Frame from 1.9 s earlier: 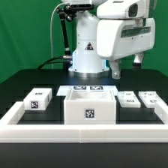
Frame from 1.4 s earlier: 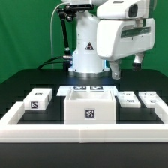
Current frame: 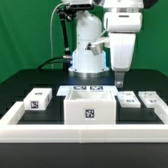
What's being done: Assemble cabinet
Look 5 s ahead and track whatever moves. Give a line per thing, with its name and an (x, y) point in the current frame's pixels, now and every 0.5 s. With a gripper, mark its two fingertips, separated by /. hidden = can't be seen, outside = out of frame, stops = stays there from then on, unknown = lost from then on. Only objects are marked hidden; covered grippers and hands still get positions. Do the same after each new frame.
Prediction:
white cabinet body: (90, 107) (90, 107) (90, 107) (90, 107) (90, 107) (90, 107) (89, 105) (89, 105) (95, 107) (114, 111) (126, 113)
gripper: (119, 85)/(117, 77) (109, 87)/(106, 78) (105, 89)/(102, 80) (102, 93)/(100, 83) (98, 100)/(97, 89) (100, 99)/(100, 91) (100, 95)/(100, 94) (100, 95)/(100, 94) (104, 97)/(104, 97) (121, 102)/(120, 101) (129, 103)/(128, 102)

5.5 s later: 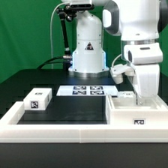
white cabinet body: (136, 114) (142, 114) stops
gripper: (140, 105)/(140, 105) (146, 105)/(146, 105) (146, 107)/(144, 103) (148, 111)/(142, 100) (148, 110)/(141, 99) (151, 91)/(145, 83) (149, 93)/(144, 84) (154, 91)/(150, 83) (156, 97)/(152, 89) (155, 99)/(151, 91) (152, 98)/(151, 96)

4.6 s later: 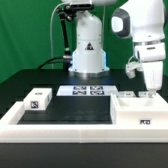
white cabinet door: (151, 99) (152, 99) (152, 98) (149, 95) (140, 90) (139, 90) (139, 91) (140, 87) (140, 87) (140, 91) (141, 91)
gripper: (154, 99)/(151, 92) (152, 97)/(151, 96) (152, 97)/(151, 96) (149, 91)/(149, 90) (137, 84)/(137, 83) (139, 89)/(138, 88) (139, 89)/(139, 88) (139, 84)/(139, 83) (140, 85)/(139, 84) (139, 88)/(139, 87) (140, 88)/(140, 88)

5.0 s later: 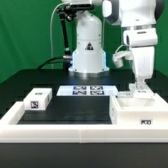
white cabinet door: (141, 91) (142, 92) (143, 93) (144, 95) (149, 99) (150, 101) (153, 103) stops
gripper: (140, 88)/(140, 88) (141, 90)/(141, 89) (142, 91)/(142, 91) (143, 92)/(143, 91) (149, 97)/(148, 96) (149, 98)/(148, 97) (152, 101)/(151, 100) (152, 103)/(149, 99) (155, 107)/(147, 96) (155, 103)/(146, 92) (149, 84)/(142, 76)

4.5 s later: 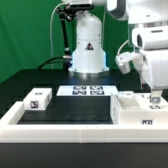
white cabinet door: (129, 99) (129, 99) (129, 99) (129, 99) (129, 99) (129, 99) (129, 99) (129, 99) (129, 99) (127, 96) (124, 93)
gripper: (155, 103)/(146, 92) (149, 84)/(142, 76) (148, 85)/(142, 77) (140, 83)/(135, 76) (137, 83)/(133, 76) (134, 88)/(130, 81) (130, 96)/(127, 87) (130, 99)/(128, 90) (129, 96)/(129, 94) (129, 95)/(129, 94) (128, 88)/(128, 87)

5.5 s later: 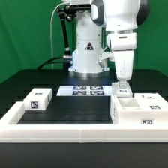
white cabinet door: (122, 90) (123, 86) (122, 87) (123, 87) (119, 91) (120, 91) (121, 89) (122, 89) (122, 90) (124, 91) (125, 92)
gripper: (123, 87)/(123, 86) (124, 83)/(124, 82) (123, 84)/(123, 84) (124, 84)/(124, 83) (120, 88)/(120, 87) (122, 88)/(121, 87) (122, 86)/(122, 85) (123, 86)/(123, 85) (124, 86)/(124, 86) (125, 87)/(125, 86) (125, 89)/(125, 88)

